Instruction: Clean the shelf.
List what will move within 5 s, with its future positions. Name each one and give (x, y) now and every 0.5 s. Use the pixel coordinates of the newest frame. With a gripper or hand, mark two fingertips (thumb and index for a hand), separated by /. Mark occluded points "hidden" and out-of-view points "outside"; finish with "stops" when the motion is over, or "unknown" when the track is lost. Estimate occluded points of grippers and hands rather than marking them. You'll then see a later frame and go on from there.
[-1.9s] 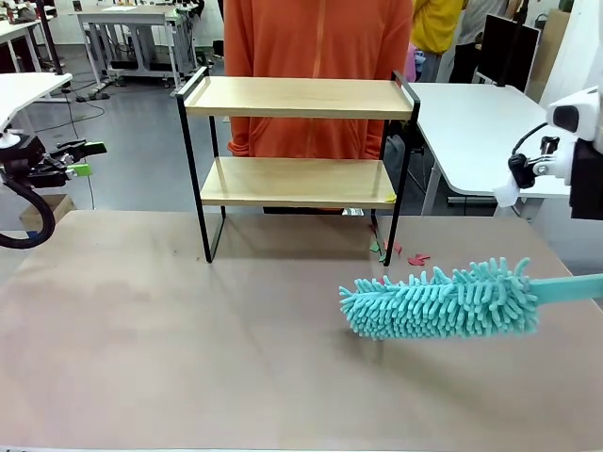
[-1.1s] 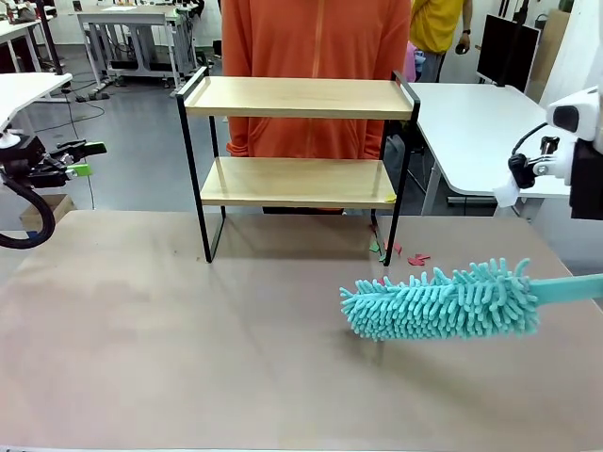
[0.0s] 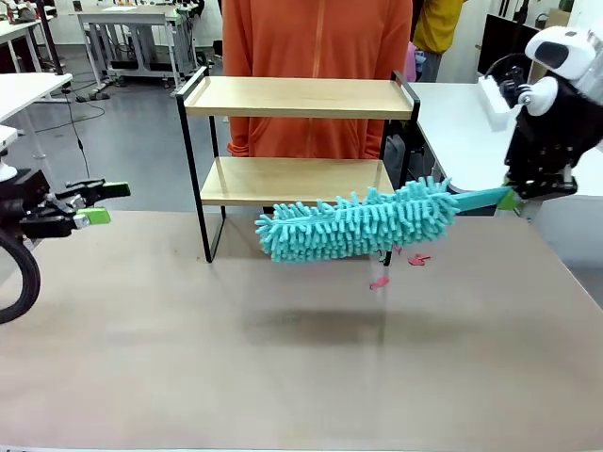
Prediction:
turquoise microfiber duster: (390, 221) (371, 233) (372, 234) (373, 235) (373, 235) (374, 235) (375, 235) (377, 238) (378, 241) (380, 244) (381, 247)
robot's left gripper: (108, 216)/(127, 190) (142, 233)/(155, 208) (150, 238)/(164, 212) (223, 260)/(232, 228) (253, 264)/(256, 232) (285, 280)/(287, 247) (297, 273)/(298, 249) (301, 271)/(301, 258) (300, 267)/(300, 260) stops
robot's right gripper: (500, 202)/(503, 208) (476, 215)/(479, 221) (477, 214)/(480, 220) (477, 213)/(480, 219) (477, 213)/(480, 219) (477, 213)/(480, 219) (478, 213)/(481, 219) (478, 213)/(481, 219) (479, 216)/(482, 222) (478, 216)/(482, 222) (475, 191)/(495, 228)

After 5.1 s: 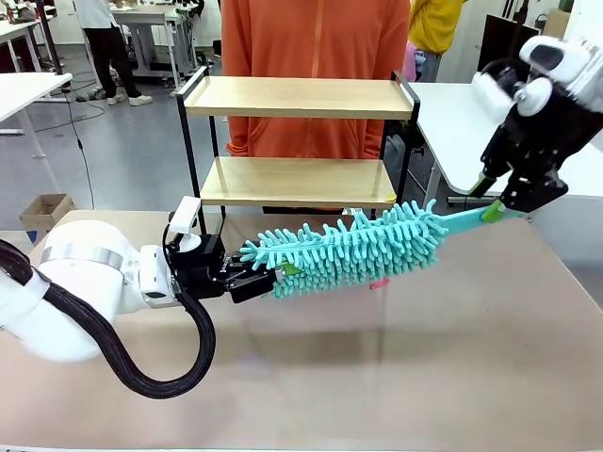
turquoise microfiber duster: (382, 248) (383, 250) (385, 253) (379, 233) (333, 143) (238, 48) (132, 37) (51, 40) (72, 97) (98, 147) (99, 150)
robot's left gripper: (299, 267)/(299, 260) (299, 268)/(300, 262) (299, 268)/(300, 262) (296, 261)/(296, 255) (258, 167)/(259, 162) (136, 44)/(136, 43) outside (6, 46)/outside (56, 113)/(48, 113) (68, 159)/(61, 159) (78, 159)/(70, 159)
robot's right gripper: (476, 188)/(493, 220) (506, 126)/(529, 161) (601, 69)/outside outside stops

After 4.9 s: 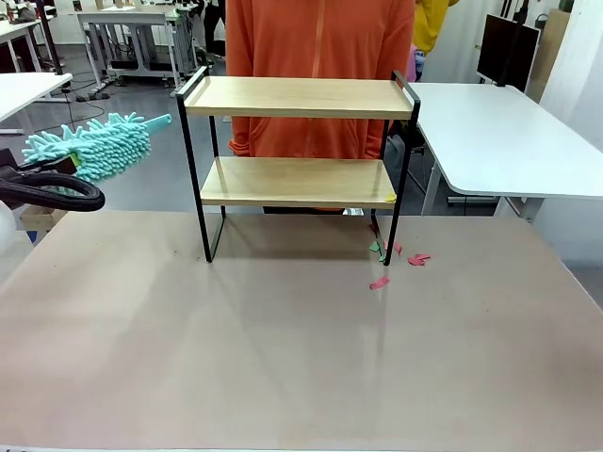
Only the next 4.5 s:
human hand: outside outside (126, 105)/(147, 140) (141, 119)/(153, 139) (145, 119)/(157, 139) (148, 120)/(161, 139) (151, 118)/(164, 138) (155, 118)/(166, 138) (169, 123)/(178, 142) (219, 131)/(227, 139)
robot's left gripper: (77, 159)/(70, 159) (76, 159)/(69, 159) (76, 159)/(69, 159) (82, 159)/(60, 160) (82, 144)/(57, 149) (5, 56)/outside outside stops

